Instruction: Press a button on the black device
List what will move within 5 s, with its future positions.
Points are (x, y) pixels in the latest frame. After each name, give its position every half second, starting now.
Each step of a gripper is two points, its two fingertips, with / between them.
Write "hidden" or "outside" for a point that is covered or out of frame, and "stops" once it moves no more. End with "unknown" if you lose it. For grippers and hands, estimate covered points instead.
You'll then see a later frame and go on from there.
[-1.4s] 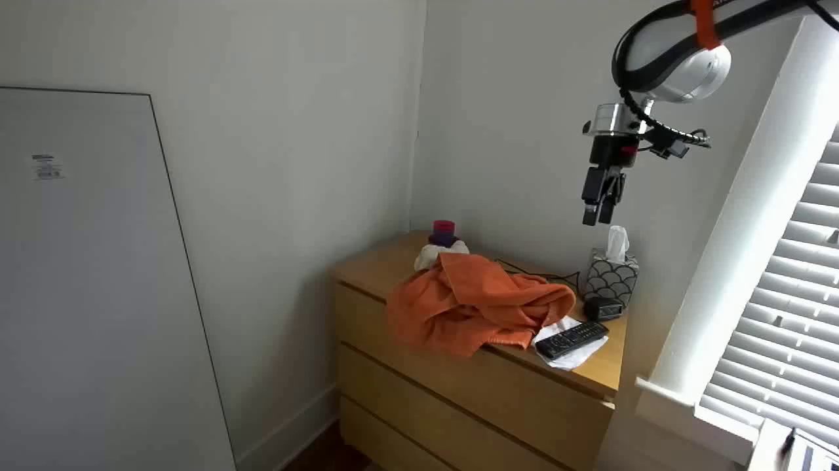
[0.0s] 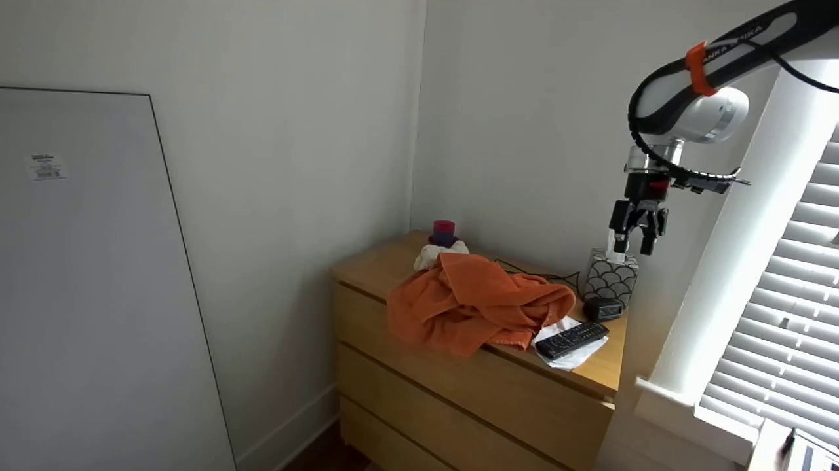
gripper: (645, 254)/(621, 253) (639, 270)/(625, 270) (627, 279)/(627, 279) (620, 291)/(619, 291) (619, 292)/(619, 292) (613, 285)/(613, 285) (610, 288)/(610, 288) (607, 293)/(607, 293) (605, 295)/(605, 295) stops

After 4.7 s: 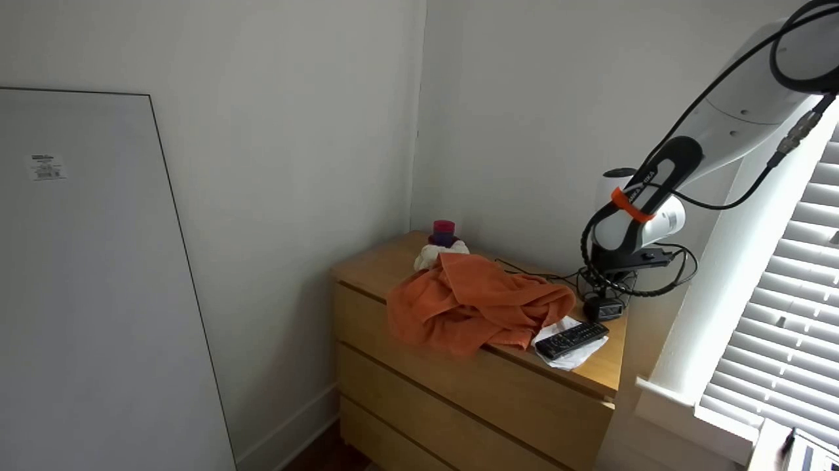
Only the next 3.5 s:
gripper: (601, 295)/(601, 295) (600, 296)/(600, 296) (600, 297)/(599, 297) (601, 297)/(601, 297) (601, 296)/(600, 296) (601, 295)/(601, 295) (602, 287)/(601, 287) (601, 276)/(590, 278)

